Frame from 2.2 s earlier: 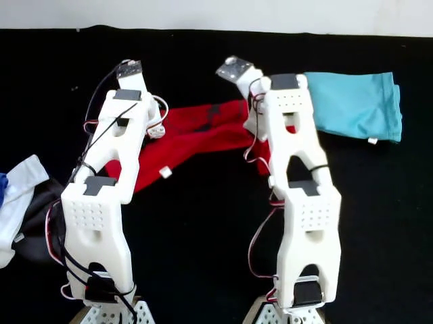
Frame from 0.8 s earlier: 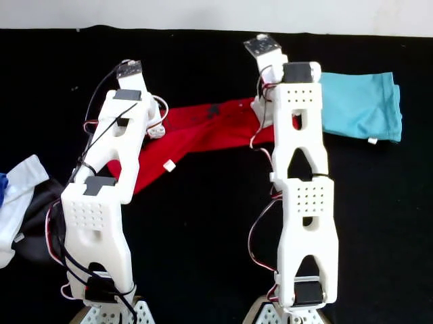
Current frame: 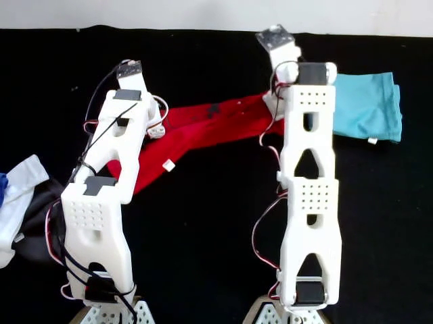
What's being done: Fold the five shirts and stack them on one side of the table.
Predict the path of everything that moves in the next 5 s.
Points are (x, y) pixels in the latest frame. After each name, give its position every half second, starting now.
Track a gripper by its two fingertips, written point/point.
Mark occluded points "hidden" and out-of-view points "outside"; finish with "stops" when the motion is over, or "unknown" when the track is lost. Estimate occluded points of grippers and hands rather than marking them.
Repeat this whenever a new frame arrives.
red shirt: (198, 131) (203, 144) (206, 151) stops
right gripper: (288, 110)/(291, 109) (285, 156)/(289, 153) (288, 154)/(294, 149) (282, 140)/(291, 135) (291, 123)/(300, 118) (278, 138)/(289, 130) (265, 173)/(275, 163) (265, 172)/(274, 164) (265, 172)/(273, 165) (265, 175)/(272, 169) (259, 173)/(267, 164)

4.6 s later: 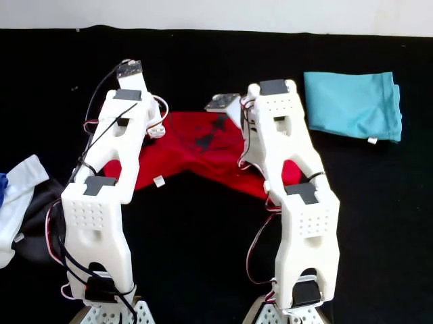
red shirt: (208, 150) (208, 150) (208, 151) (211, 155) (212, 159) (212, 159) (213, 158) (213, 155) (213, 152) stops
right gripper: (265, 177)/(271, 170) (257, 171)/(266, 163) (235, 181)/(245, 171) (239, 190)/(250, 180) (246, 193)/(256, 183) (245, 192)/(255, 182) (247, 184)/(257, 174) (260, 160)/(270, 151) (272, 136)/(283, 129) (261, 159)/(273, 150) (248, 200)/(260, 190)

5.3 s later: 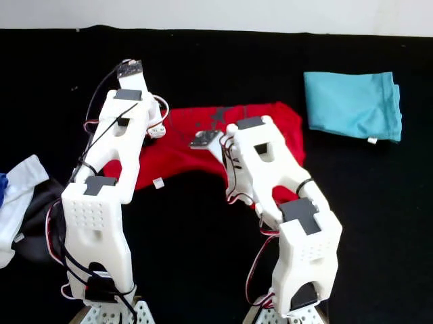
red shirt: (213, 151) (213, 153) (213, 154) (213, 155) (213, 157) (212, 157) (205, 148) (202, 143) stops
right gripper: (248, 200)/(259, 190) (247, 201)/(258, 191) (246, 202)/(257, 192) (246, 205)/(256, 195) (249, 215)/(257, 206) (258, 198)/(262, 195) (265, 161)/(269, 158) (274, 129)/(280, 126) (260, 123)/(269, 118) (242, 131)/(253, 125) (237, 136)/(248, 130)

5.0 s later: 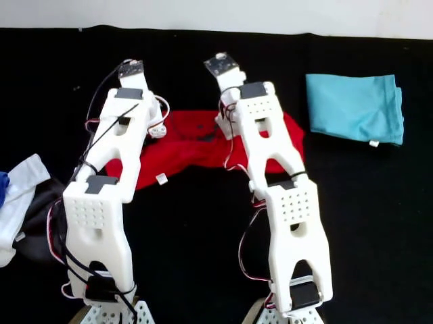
red shirt: (202, 143) (198, 149) (198, 150) (198, 150) (194, 148) (194, 148) (194, 148) (189, 148) (178, 149) (168, 145) (206, 139)
left gripper: (145, 138)/(141, 137) (136, 169)/(124, 165) (112, 144)/(101, 140) (126, 183)/(114, 178) (116, 176)/(105, 171) (113, 140)/(87, 143) (115, 140)/(89, 144) (110, 139)/(90, 143) (95, 138)/(88, 140) (100, 113)/(96, 114) (210, 110)/(206, 110)
right gripper: (237, 136)/(248, 130) (242, 117)/(253, 111) (259, 108)/(271, 104) (304, 149)/(317, 146) (291, 196)/(302, 196) (290, 194)/(302, 194) (290, 194)/(302, 194) (292, 201)/(304, 201) (297, 217)/(308, 219) (302, 210)/(313, 214) (306, 201)/(317, 205)

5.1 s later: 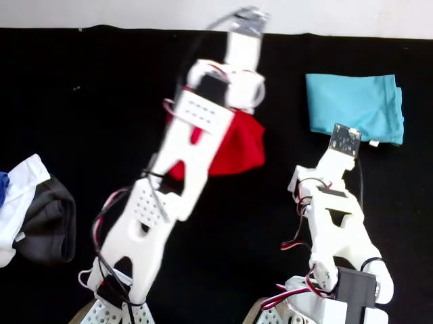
red shirt: (216, 138) (216, 139) (216, 140) (217, 142) (217, 142) (219, 142) (219, 143) (221, 144) stops
left gripper: (237, 111)/(233, 110) (215, 119)/(206, 118) (210, 138)/(200, 135) (232, 150)/(222, 145) (228, 143)/(219, 140) (250, 161)/(241, 156) (218, 137)/(208, 134) (254, 167)/(246, 161) (256, 163)/(247, 158) (245, 165)/(236, 161) (209, 145)/(200, 142)

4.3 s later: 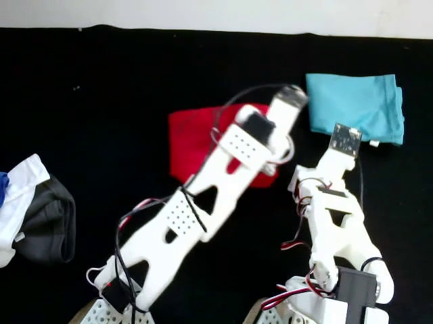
left gripper: (259, 173)/(250, 168) (223, 153)/(214, 150) (187, 133)/(178, 131) (156, 131)/(147, 130) (147, 132)/(138, 131) (138, 162)/(131, 164) (136, 156)/(129, 159) stops
right gripper: (307, 200)/(318, 204) (307, 200)/(318, 204) (307, 200)/(318, 204) (307, 200)/(318, 204) (306, 199)/(317, 203) (302, 197)/(314, 200) (296, 170)/(311, 171) (270, 148)/(290, 148) (244, 145)/(272, 143) (238, 148)/(260, 145) (247, 146)/(255, 144)

